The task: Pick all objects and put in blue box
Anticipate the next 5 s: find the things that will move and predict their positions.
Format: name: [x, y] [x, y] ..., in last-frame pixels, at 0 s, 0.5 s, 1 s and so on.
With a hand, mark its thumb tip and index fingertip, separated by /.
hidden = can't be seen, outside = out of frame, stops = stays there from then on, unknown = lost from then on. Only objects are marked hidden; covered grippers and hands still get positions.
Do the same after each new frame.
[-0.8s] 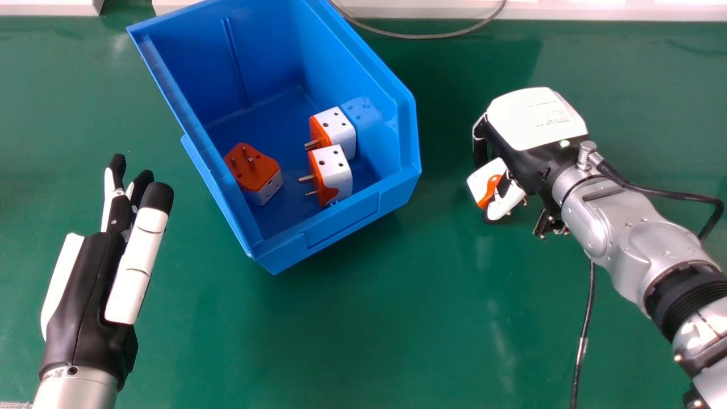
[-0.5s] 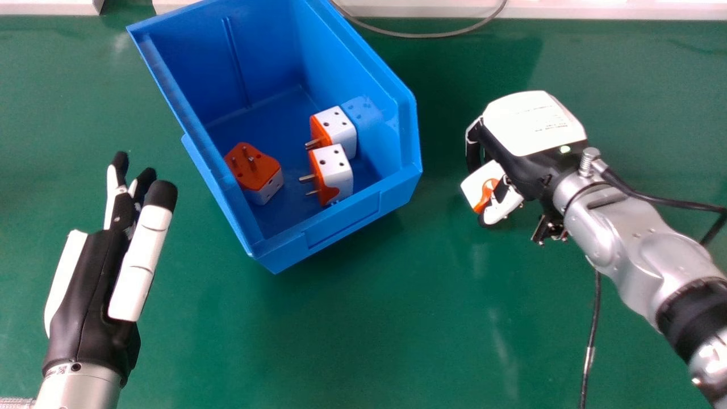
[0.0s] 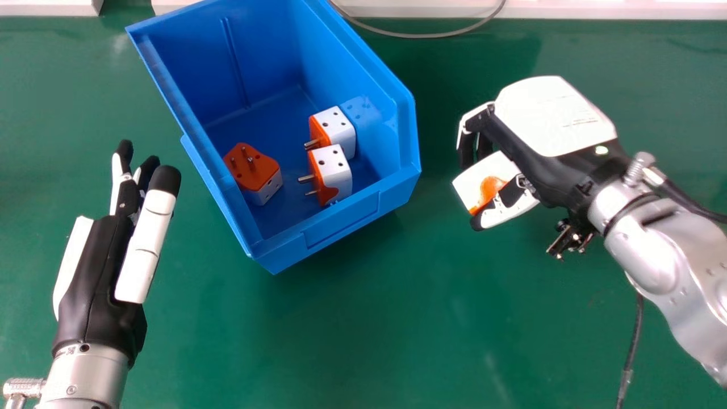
white and orange plug adapter: [485, 184] [441, 155] [383, 131] [325, 107] [294, 102] [281, 109] [268, 116] stops
left robot hand: [167, 174]/[125, 145] [177, 164]/[134, 137] [187, 163]/[141, 139] [197, 162]/[147, 140] [198, 164]/[147, 143] [193, 168]/[143, 147] [188, 172]/[139, 151] [180, 189]/[127, 167] [164, 192]/[117, 166] [163, 201]/[114, 166] [167, 207]/[117, 169]
right robot hand: [477, 224]/[468, 162] [429, 203]/[407, 127] [378, 175]/[353, 103] [327, 147]/[299, 78] [297, 143]/[276, 54] [282, 153]/[273, 29] [267, 164]/[271, 5] [364, 223]/[433, 75] [508, 216]/[600, 123] [575, 222]/[629, 156] [501, 249]/[530, 189]

